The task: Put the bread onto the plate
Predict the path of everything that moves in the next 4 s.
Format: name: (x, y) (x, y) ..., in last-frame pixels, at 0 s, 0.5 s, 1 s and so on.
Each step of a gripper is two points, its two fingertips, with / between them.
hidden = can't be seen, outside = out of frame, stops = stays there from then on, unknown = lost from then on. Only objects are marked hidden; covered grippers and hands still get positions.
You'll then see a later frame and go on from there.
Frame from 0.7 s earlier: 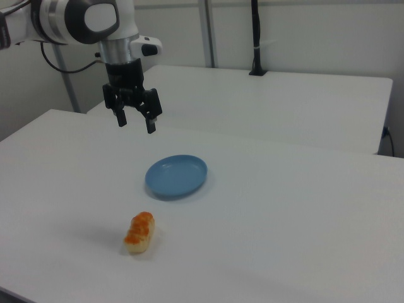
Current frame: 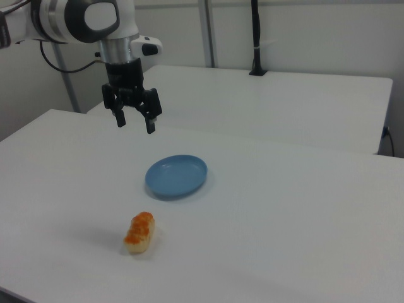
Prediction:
orange-topped bread roll: (140, 232) (140, 232) (140, 232) (146, 219) (158, 193) (171, 166) (174, 172) (175, 176) (175, 176)
gripper: (152, 132)/(124, 126) (156, 144)/(125, 140) (155, 201)/(125, 201) (156, 226)/(128, 227) (155, 206)/(144, 207) (177, 163)/(167, 163) (184, 180)/(171, 179) (186, 152)/(162, 150) (169, 127)/(142, 121)

